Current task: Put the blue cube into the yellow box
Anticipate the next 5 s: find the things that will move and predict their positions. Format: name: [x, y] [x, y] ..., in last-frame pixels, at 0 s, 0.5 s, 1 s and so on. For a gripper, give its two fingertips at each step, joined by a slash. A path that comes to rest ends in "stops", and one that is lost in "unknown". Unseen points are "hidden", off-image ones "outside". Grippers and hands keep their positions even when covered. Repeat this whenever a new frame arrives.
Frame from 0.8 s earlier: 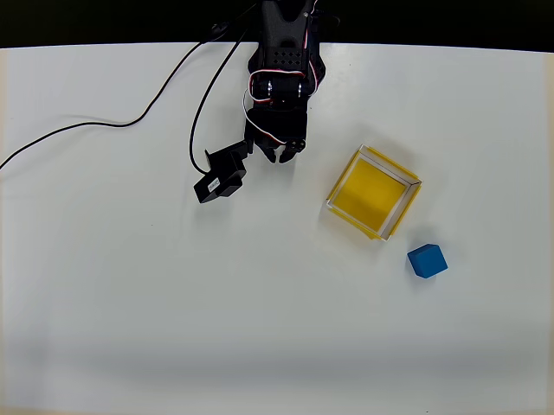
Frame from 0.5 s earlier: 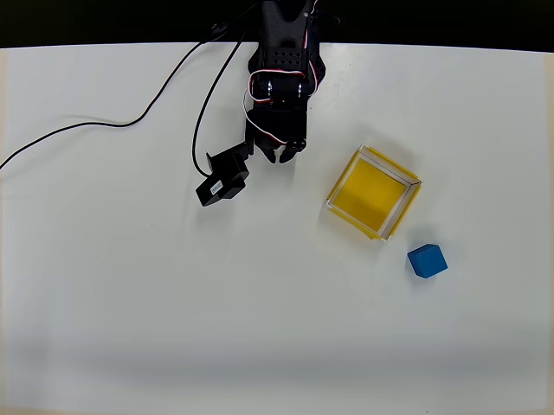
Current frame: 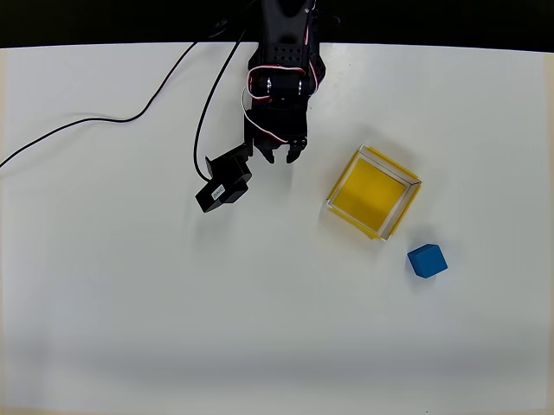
blue cube: [428, 261] [428, 261] [428, 261] [428, 261] [428, 261] [428, 261] [428, 261] [428, 261] [430, 261] [437, 259] [443, 257]
gripper: [274, 162]/[282, 162] [282, 204]/[329, 205] [340, 267]/[399, 257] [393, 277]/[446, 260] [402, 273]/[451, 257] [413, 276]/[459, 259] [416, 272]/[456, 258] [416, 273]/[439, 265] [413, 272]/[434, 262] [402, 292]/[423, 282] [435, 274]/[459, 259]

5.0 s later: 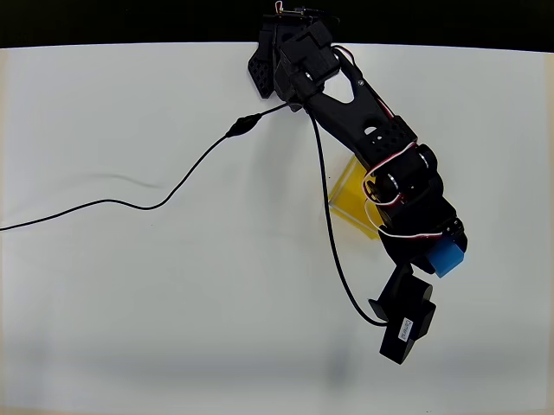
blue cube: [443, 257] [414, 232] [386, 207] [374, 201] stops
gripper: [435, 274]/[459, 259] [397, 234]/[420, 221] [373, 218]/[395, 207] [365, 212]/[387, 202] [358, 208]/[379, 199] [362, 213]/[391, 202] [376, 224]/[408, 207] [303, 250]/[328, 245] [260, 213]/[261, 213] [268, 188]/[268, 188] [271, 162]/[271, 162]

